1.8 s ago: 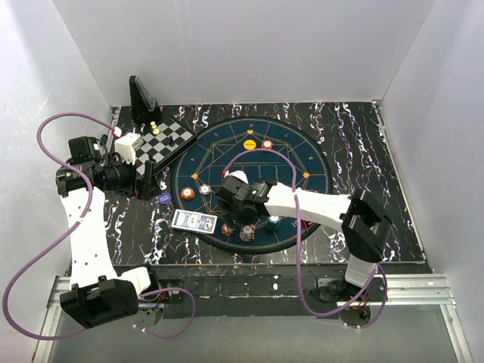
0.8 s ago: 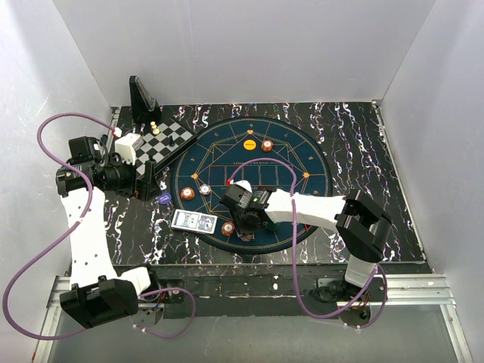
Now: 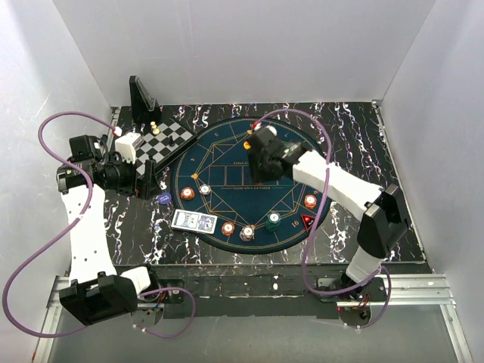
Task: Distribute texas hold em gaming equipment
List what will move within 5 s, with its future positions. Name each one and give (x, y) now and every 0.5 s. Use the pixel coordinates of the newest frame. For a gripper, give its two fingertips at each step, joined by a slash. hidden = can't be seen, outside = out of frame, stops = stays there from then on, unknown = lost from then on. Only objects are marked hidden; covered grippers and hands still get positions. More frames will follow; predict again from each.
right gripper: (254, 181)/(267, 180) (274, 145)/(287, 145) (279, 147)/(291, 147) (264, 170)/(280, 169) (247, 196)/(265, 194) (230, 222)/(251, 220) (231, 230)/(250, 228) (237, 235)/(252, 233) (244, 228)/(257, 226) (253, 205)/(266, 203) (290, 194)/(303, 194)

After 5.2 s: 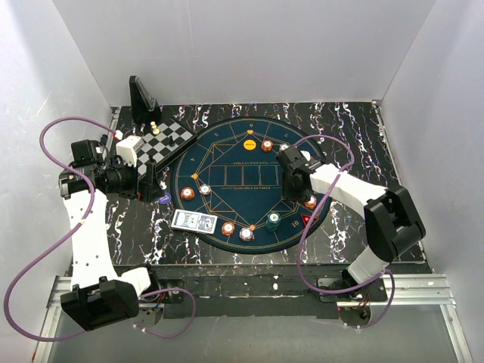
right gripper: (287, 200)/(300, 200) (287, 206)/(300, 206) (279, 195)/(299, 196) (268, 200)/(291, 200) (259, 214)/(282, 212) (257, 218)/(280, 215) (256, 220)/(279, 217) (260, 222)/(280, 219) (264, 221)/(280, 218) (256, 208)/(270, 206) (232, 193)/(245, 190)

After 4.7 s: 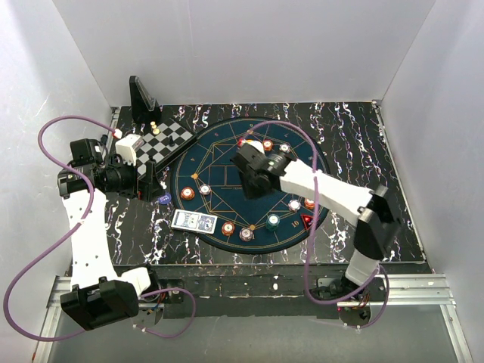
right gripper: (248, 197)/(261, 195) (219, 189)/(231, 186) (212, 185)/(226, 182) (207, 183)/(229, 180) (220, 175)/(241, 171) (249, 194)/(271, 192) (254, 207)/(277, 204) (258, 213)/(279, 211) (261, 220)/(280, 217) (265, 221)/(282, 219) (273, 193)/(289, 191)

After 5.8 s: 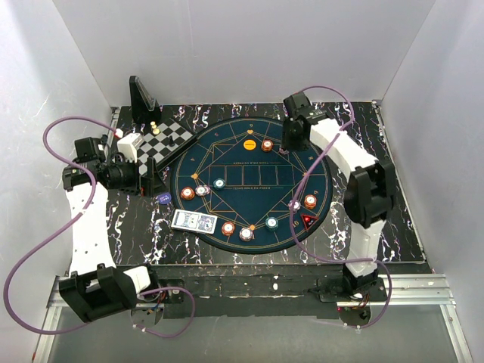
green poker chip stack: (271, 223) (271, 223) (271, 223) (271, 223) (271, 223) hidden hidden hidden hidden hidden (293, 227)
left gripper: (150, 197)/(166, 189) (150, 194)/(166, 188) (150, 193)/(166, 186) (150, 193)/(166, 186) (150, 196)/(166, 189) (150, 198)/(166, 191) (150, 201)/(166, 193) (151, 202)/(167, 194) (151, 202)/(167, 194) (151, 207)/(169, 199) (151, 215)/(170, 206)
right gripper: (286, 150)/(299, 149) (291, 150)/(304, 149) (294, 152)/(306, 151) (290, 151)/(311, 151) (284, 157)/(305, 156) (275, 185)/(295, 184) (265, 214)/(284, 211) (264, 226)/(280, 223) (272, 224)/(286, 222) (283, 229)/(297, 227) (283, 229)/(303, 228)

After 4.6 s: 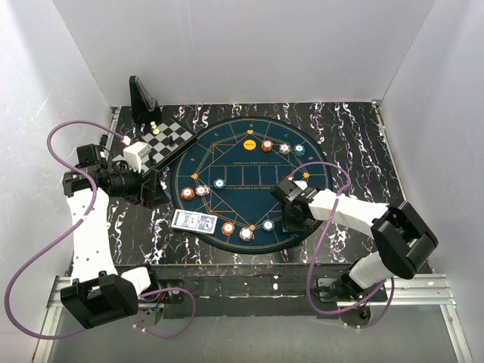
deck of playing cards: (194, 222) (194, 222) (194, 222) (194, 222) (194, 222) (194, 222) (194, 222) (194, 222) (195, 222) (201, 204) (208, 188)
left gripper: (151, 209)/(169, 200) (151, 217)/(170, 208) (156, 233)/(176, 225) (160, 239)/(181, 227) (167, 234)/(187, 227) (174, 231)/(190, 225) (174, 231)/(191, 225) (178, 232)/(193, 228) (181, 229)/(194, 224) (184, 214)/(198, 206) (189, 201)/(204, 189)
right gripper: (286, 230)/(299, 228) (283, 229)/(304, 228) (280, 215)/(301, 215) (274, 210)/(292, 211) (271, 209)/(288, 209) (270, 209)/(286, 209) (269, 209)/(285, 209) (269, 209)/(284, 209) (264, 209)/(280, 208) (243, 202)/(259, 205) (221, 196)/(237, 201)

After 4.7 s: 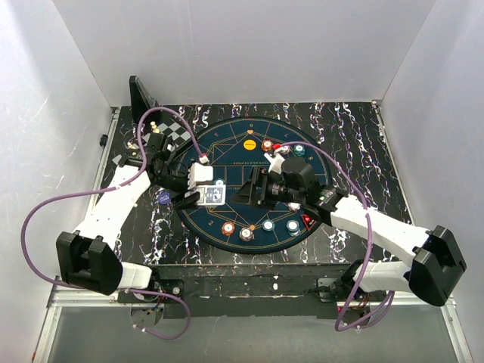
deck of playing cards: (203, 195) (209, 188) (210, 188) (210, 190) (212, 193) (212, 195) (211, 197) (211, 200) (211, 203) (210, 207) (211, 209)
left gripper: (185, 206)/(200, 197) (191, 202)/(206, 188) (194, 203)/(209, 187) (193, 209)/(207, 191) (190, 219)/(204, 203) (189, 222)/(203, 208) (188, 224)/(203, 212) (188, 226)/(202, 213) (187, 228)/(201, 214) (185, 231)/(200, 216) (186, 232)/(200, 217)
right gripper: (233, 198)/(249, 204) (216, 193)/(231, 198) (211, 190)/(223, 195) (213, 194)/(222, 197) (215, 198)/(221, 201) (215, 199)/(221, 201) (214, 200)/(220, 202) (212, 200)/(219, 203) (211, 201)/(218, 204) (211, 203)/(219, 206) (214, 205)/(221, 208)

